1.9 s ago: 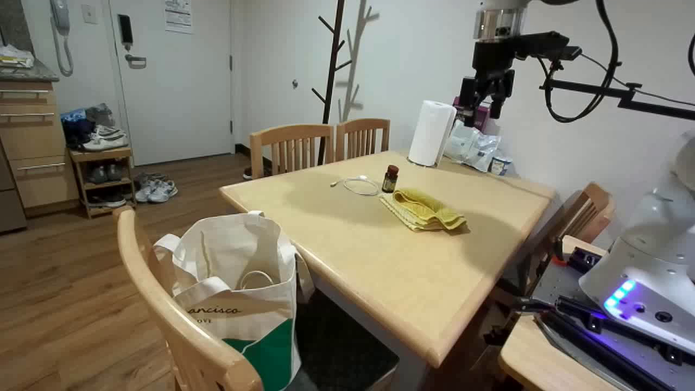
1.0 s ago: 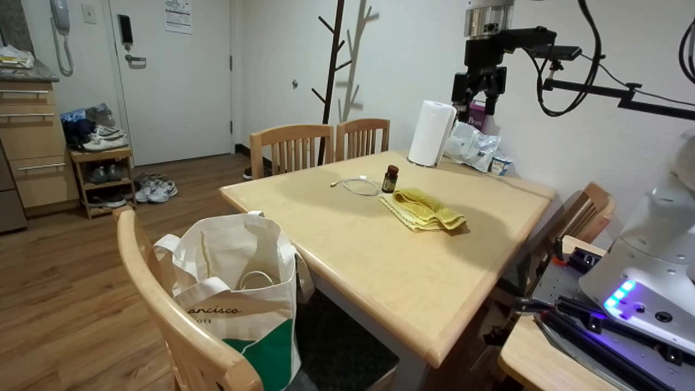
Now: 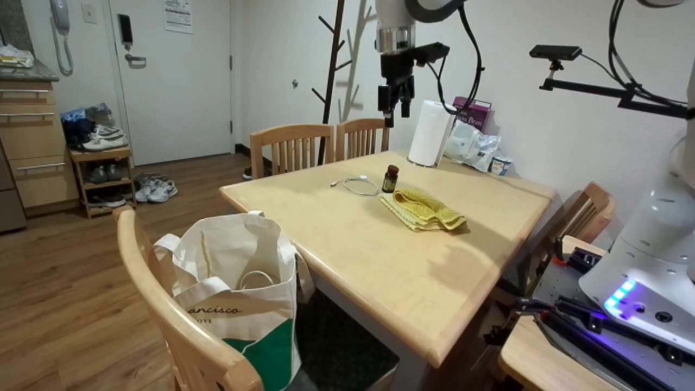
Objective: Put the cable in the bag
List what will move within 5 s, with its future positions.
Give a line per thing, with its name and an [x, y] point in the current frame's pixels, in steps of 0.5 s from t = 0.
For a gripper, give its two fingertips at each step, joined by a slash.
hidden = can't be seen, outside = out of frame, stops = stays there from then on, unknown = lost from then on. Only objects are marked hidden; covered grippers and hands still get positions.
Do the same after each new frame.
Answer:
gripper: [405, 117]/[390, 127] [400, 125]/[390, 136] [383, 146]/[382, 156] [380, 150]/[381, 160] [372, 169]/[378, 172] [369, 166]/[376, 170] [352, 149]/[357, 157] [350, 151]/[354, 160] [352, 168]/[357, 177] [357, 171]/[366, 180] [358, 178]/[367, 186]

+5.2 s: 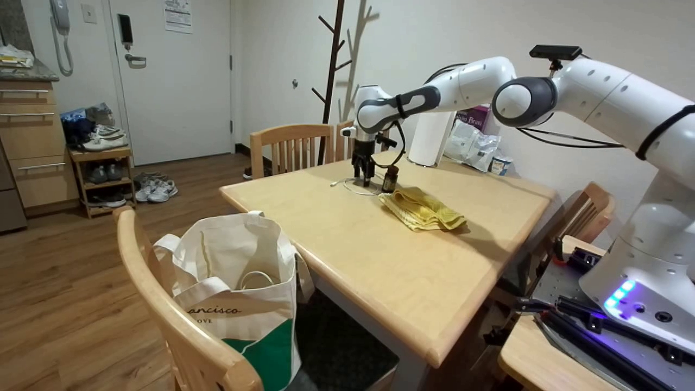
white coiled cable: [357, 186] [357, 186] [359, 186] [350, 185] [333, 175] [311, 155] [295, 146] [286, 148] [277, 151] [258, 163] [250, 185]
gripper: [358, 178]/[366, 186] [359, 179]/[363, 183] [362, 180]/[362, 181] [355, 179]/[355, 179] [338, 158]/[339, 158] [318, 137]/[318, 138] [294, 112]/[295, 112] [284, 124]/[285, 125] [279, 125]/[280, 125] [259, 132]/[260, 133] [246, 152]/[248, 153]

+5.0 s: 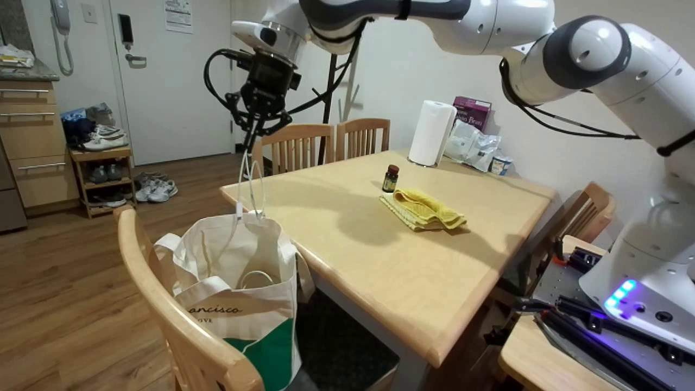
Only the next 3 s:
white coiled cable: [250, 185] [249, 206] [246, 234] [244, 272] [251, 291] stops
gripper: [246, 152]/[248, 153] [239, 181]/[241, 181] [239, 189]/[242, 189] [237, 182]/[254, 184] [237, 151]/[271, 159] [274, 132]/[303, 142] [309, 141]/[332, 149]

